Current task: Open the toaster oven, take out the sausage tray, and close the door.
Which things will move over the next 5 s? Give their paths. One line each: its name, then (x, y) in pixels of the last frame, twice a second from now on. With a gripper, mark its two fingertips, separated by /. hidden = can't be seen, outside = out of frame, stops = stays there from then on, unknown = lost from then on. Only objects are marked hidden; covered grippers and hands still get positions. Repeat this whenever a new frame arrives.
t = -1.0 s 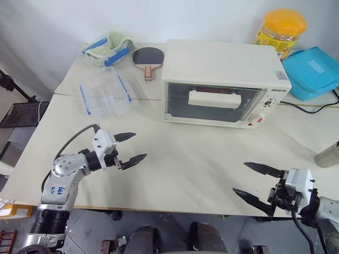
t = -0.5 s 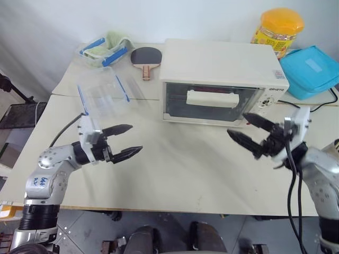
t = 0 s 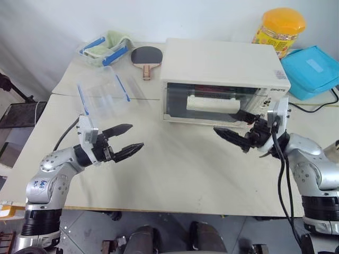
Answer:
glass oven door with white handle: (210, 107) (212, 121) (212, 126) (207, 140) (204, 140) (202, 141) (200, 141) (199, 140) (198, 140) (204, 141) (204, 141)
metal baking tray: (207, 87) (209, 87) (210, 87) (211, 88) (209, 87) (208, 87) (205, 86) (201, 87) (200, 89) (207, 106) (208, 121)
red sausage: (211, 89) (213, 91) (214, 91) (215, 91) (213, 91) (211, 90) (208, 89) (205, 90) (205, 95) (212, 115) (215, 132)
left gripper: (133, 125)/(144, 143) (147, 107)/(155, 119) (177, 108)/(178, 110) (180, 128)/(181, 132) (172, 127)/(178, 136) (164, 126)/(174, 141) (163, 120)/(174, 136) (167, 104)/(179, 121) (169, 91)/(181, 105) (164, 94)/(175, 108) (157, 116)/(166, 123)
right gripper: (225, 111)/(213, 128) (223, 130)/(215, 159) (233, 136)/(223, 162) (266, 154)/(249, 173) (242, 129)/(231, 141) (218, 104)/(214, 109) (206, 93)/(204, 95) (203, 94)/(202, 97) (203, 99)/(202, 102) (208, 120)/(208, 124) (210, 139)/(210, 142)

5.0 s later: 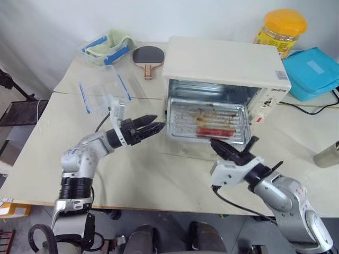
glass oven door with white handle: (204, 141) (203, 142) (203, 142) (202, 142) (201, 142) (203, 141) (207, 129) (216, 103) (225, 104) (222, 104) (218, 103)
metal baking tray: (208, 121) (199, 127) (195, 129) (164, 139) (134, 149) (112, 147) (110, 144) (125, 144) (178, 151) (209, 157) (205, 160)
red sausage: (215, 132) (207, 136) (204, 138) (178, 145) (152, 152) (126, 142) (124, 136) (139, 138) (182, 141) (220, 154) (220, 173)
left gripper: (157, 116)/(166, 123) (174, 123)/(172, 127) (174, 129)/(172, 132) (147, 142)/(145, 146) (120, 155)/(118, 159) (101, 156)/(102, 161) (101, 154)/(101, 159) (114, 152)/(113, 157) (158, 152)/(156, 156) (191, 152)/(188, 154) (189, 150)/(186, 153)
right gripper: (210, 139)/(210, 142) (203, 144)/(203, 148) (201, 147)/(202, 151) (225, 151)/(226, 154) (249, 155)/(250, 158) (242, 157)/(243, 160) (239, 145)/(240, 148) (248, 116)/(249, 120) (263, 158)/(252, 184) (275, 177)/(262, 202) (274, 174)/(260, 199)

